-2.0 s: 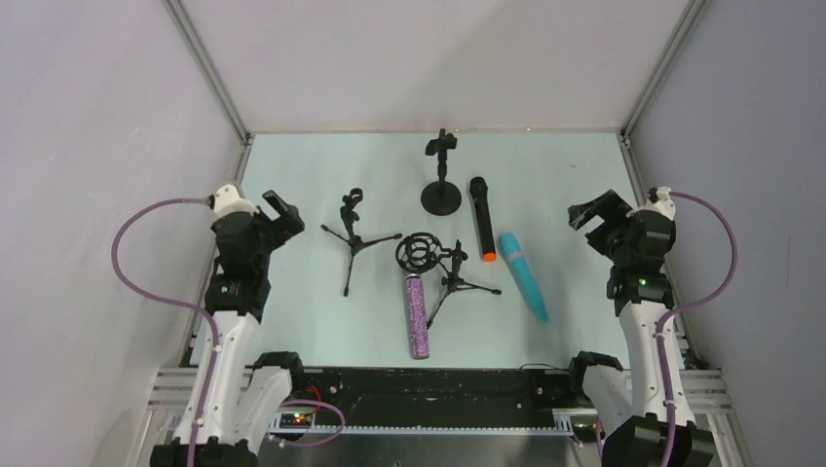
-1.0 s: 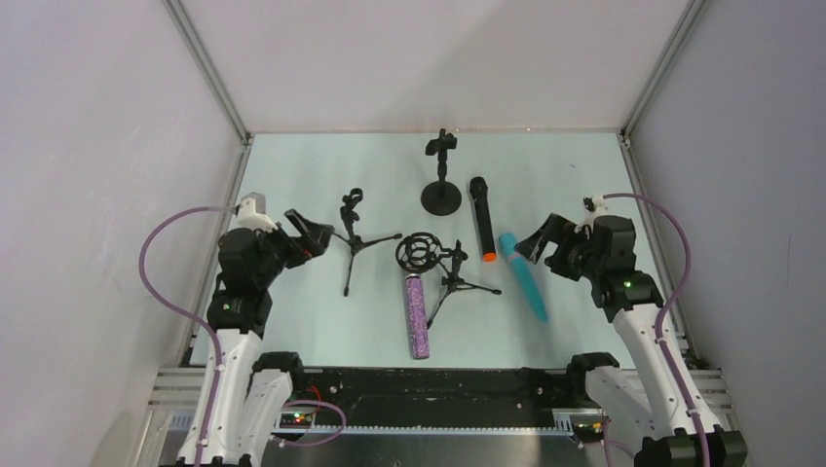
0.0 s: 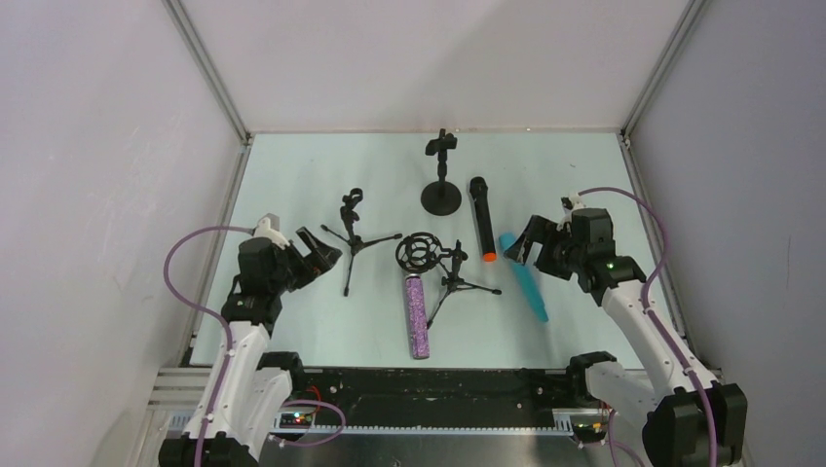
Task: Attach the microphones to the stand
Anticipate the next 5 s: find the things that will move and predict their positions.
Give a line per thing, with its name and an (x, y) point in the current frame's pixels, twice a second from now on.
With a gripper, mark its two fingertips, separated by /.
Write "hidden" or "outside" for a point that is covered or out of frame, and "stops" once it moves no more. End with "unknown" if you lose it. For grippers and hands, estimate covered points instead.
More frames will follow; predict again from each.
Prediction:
robot's left gripper: (313, 268)/(339, 252) (325, 274)/(346, 258) (360, 297)/(384, 285) (381, 307)/(410, 300) (402, 323)/(436, 320) (409, 329)/(445, 327) (393, 326)/(429, 322) (388, 325)/(423, 322) (402, 339)/(431, 340) (402, 343)/(425, 344) (396, 348)/(410, 347)

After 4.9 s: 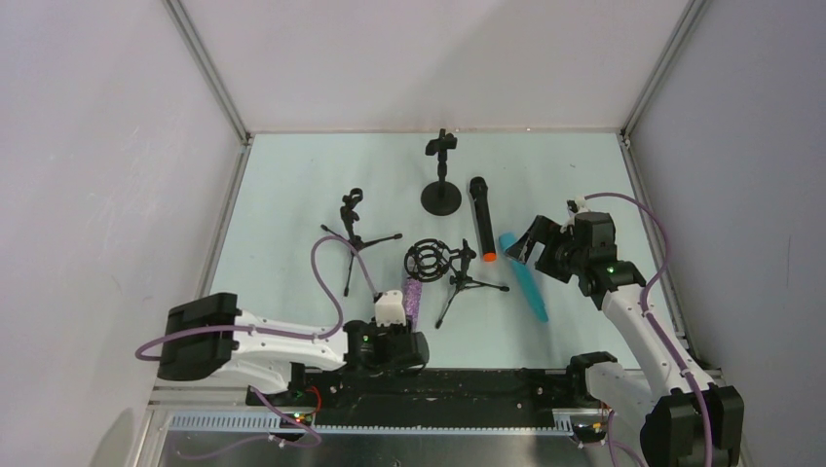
purple glitter microphone: (410, 308) (393, 308) (397, 310) (402, 311) (404, 314) (394, 304) (383, 280) (364, 246) (388, 221) (444, 215) (456, 216)
robot's left gripper: (399, 347)/(414, 347) (382, 351)/(398, 349) (371, 340)/(406, 338) (377, 333)/(408, 338) (392, 343)/(406, 346) (385, 338)/(399, 339) (372, 316)/(384, 315) (356, 287)/(370, 287) (375, 261)/(389, 263) (426, 256)/(438, 261) (444, 260)/(452, 268)
robot's right gripper: (507, 251)/(535, 265) (506, 252)/(534, 265) (506, 252)/(534, 265) (505, 253)/(533, 267) (505, 252)/(532, 266) (504, 251)/(531, 265) (503, 249)/(529, 264) (502, 248)/(527, 262) (496, 243)/(517, 250) (495, 244)/(508, 239) (497, 235)/(498, 223)

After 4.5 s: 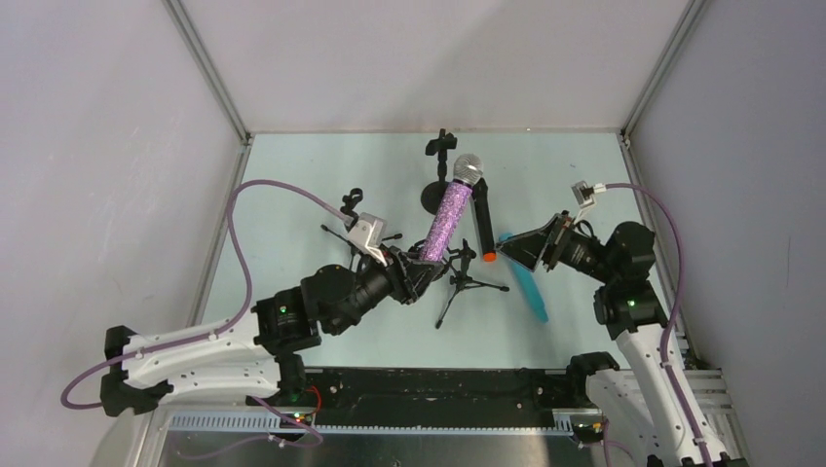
purple glitter microphone: (449, 214) (457, 216) (464, 218) (469, 223) (470, 224) (470, 224) (475, 225) (478, 228) (477, 225) (471, 219) (457, 200)
robot's left gripper: (429, 256)/(441, 262) (444, 260)/(452, 268) (449, 261)/(455, 270) (452, 268)/(457, 276) (451, 268)/(456, 275) (440, 253)/(454, 266) (390, 237)/(406, 237) (336, 215)/(379, 215) (343, 253)/(383, 259) (349, 290)/(386, 291) (350, 305)/(385, 304)
robot's right gripper: (496, 243)/(507, 238) (496, 234)/(496, 221) (477, 228)/(470, 213) (464, 220)/(458, 207) (456, 218)/(453, 212) (456, 218)/(455, 213) (468, 212)/(472, 210) (469, 216)/(475, 215) (469, 212)/(476, 212) (460, 207)/(468, 207) (448, 183)/(458, 182)

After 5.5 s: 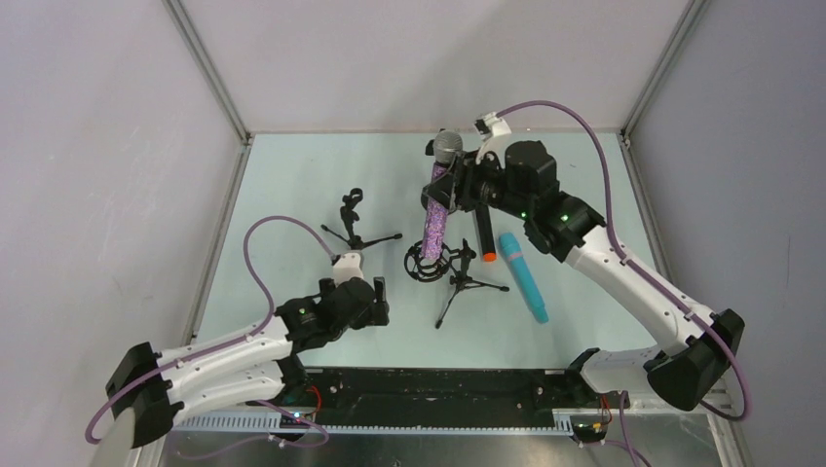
purple glitter microphone: (440, 194) (426, 202) (404, 211) (406, 214) (411, 215) (416, 218) (413, 219) (412, 230) (415, 239) (418, 248) (421, 253)
robot's right gripper: (426, 188)/(439, 184) (411, 200)/(426, 190) (389, 210)/(404, 196) (392, 213)/(407, 199) (397, 213)/(412, 200) (402, 219)/(417, 205) (397, 218)/(412, 205) (398, 230)/(411, 216) (399, 238)/(412, 225) (404, 251)/(417, 237) (399, 259)/(422, 234)

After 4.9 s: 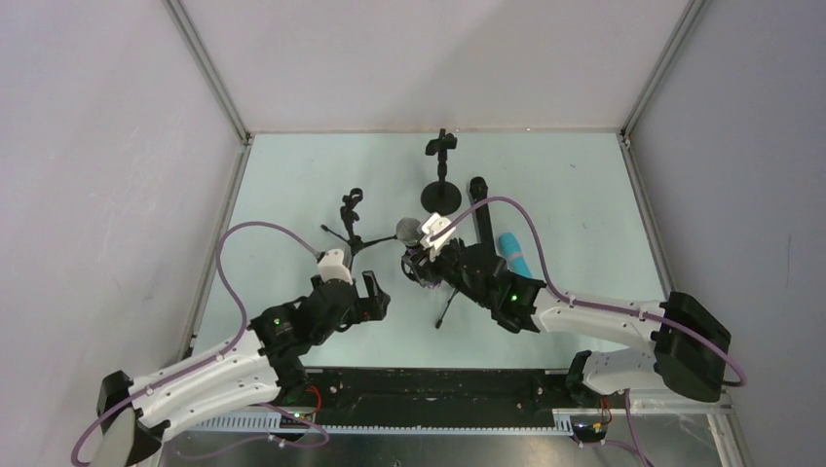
purple glitter microphone: (421, 253) (426, 253) (426, 253) (426, 253) (426, 250) (427, 242) (432, 230) (437, 224) stops
robot's left gripper: (353, 298)/(387, 296) (352, 302)/(387, 300) (354, 297)/(388, 298) (394, 291)/(423, 304) (421, 284)/(439, 292) (416, 270)/(430, 275) (411, 258)/(427, 261) (416, 248)/(436, 252) (415, 248)/(436, 252) (414, 248)/(437, 252) (408, 246)/(442, 254)
robot's right gripper: (402, 256)/(420, 237) (401, 257)/(431, 226) (428, 247)/(460, 220) (462, 236)/(494, 220) (465, 236)/(496, 223) (462, 236)/(491, 223) (454, 245)/(479, 230) (452, 255)/(478, 238) (447, 259)/(467, 245) (451, 252)/(462, 244) (451, 253)/(462, 244)

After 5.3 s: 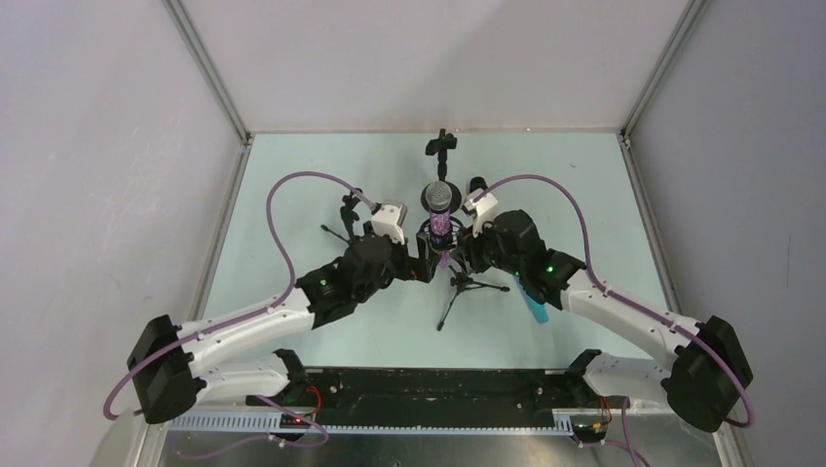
purple glitter microphone: (441, 223) (441, 221) (442, 218) (444, 211) (446, 194) (457, 184) (487, 170) (533, 149) (575, 141) (615, 133) (640, 137)
black tripod stand with ring shock mount: (457, 264) (459, 265) (459, 266) (457, 263) (454, 252) (459, 244) (478, 232) (512, 216) (551, 212) (589, 208) (607, 208)
robot's left gripper: (404, 245)/(439, 253) (390, 266)/(423, 274) (385, 281)/(418, 286) (384, 283)/(416, 287) (385, 282)/(417, 287) (383, 283)/(416, 288) (381, 283)/(413, 287) (378, 287)/(409, 292) stops
robot's right gripper: (451, 253)/(463, 245) (453, 250)/(464, 241) (453, 249)/(464, 240) (453, 244)/(465, 235) (455, 231)/(467, 222) (462, 220)/(474, 211) (490, 206)/(503, 199) (537, 181)/(552, 179) (572, 167)/(590, 167) (606, 164)/(624, 167) (626, 173)/(643, 178)

